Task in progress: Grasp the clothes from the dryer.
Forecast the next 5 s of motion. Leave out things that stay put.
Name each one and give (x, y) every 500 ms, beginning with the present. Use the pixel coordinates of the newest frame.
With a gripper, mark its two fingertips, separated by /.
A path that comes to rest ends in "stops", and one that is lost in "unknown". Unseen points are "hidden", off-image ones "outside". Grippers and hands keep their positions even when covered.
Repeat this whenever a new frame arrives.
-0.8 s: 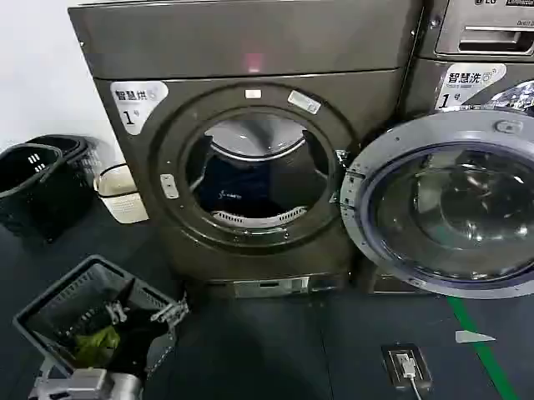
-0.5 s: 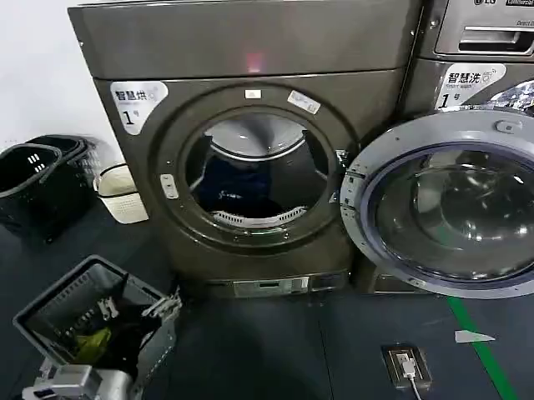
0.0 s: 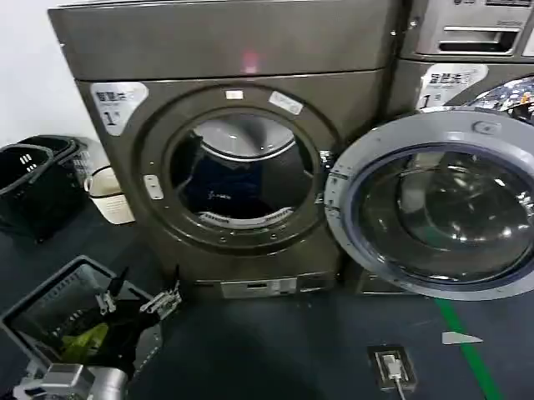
dark blue garment: (225, 185) (218, 186) (211, 186) (207, 193) (206, 203) (205, 215) (203, 230) (201, 244) stops
black two-finger gripper: (128, 267)/(177, 265) (129, 264)/(179, 263) (130, 262)/(180, 261) (134, 262)/(185, 262) (138, 263)/(188, 266) (138, 264)/(189, 266) (137, 264)/(187, 266) (135, 263)/(186, 266) (149, 244)/(194, 246) (167, 220)/(206, 221) (181, 207)/(215, 209)

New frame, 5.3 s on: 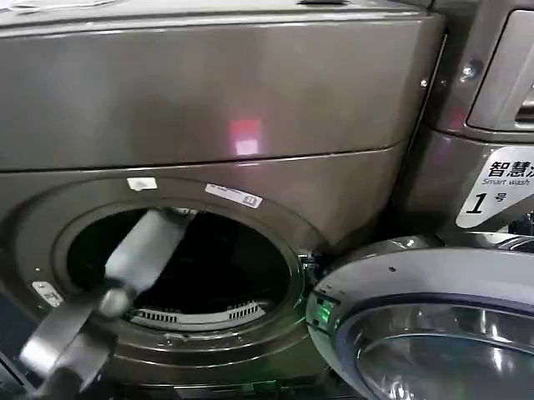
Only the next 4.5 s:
dark blue garment: (200, 247) (200, 247) (200, 247) (200, 247) (200, 247) (203, 248) (211, 246) (211, 246) (206, 247) (203, 248)
black two-finger gripper: (186, 210)/(218, 213) (183, 229)/(214, 233) (180, 242)/(209, 247) (190, 241)/(207, 245) (199, 241)/(205, 242) (204, 242)/(210, 243) (219, 226)/(225, 227) (216, 221)/(222, 223) (206, 222)/(212, 224) (199, 223)/(206, 224)

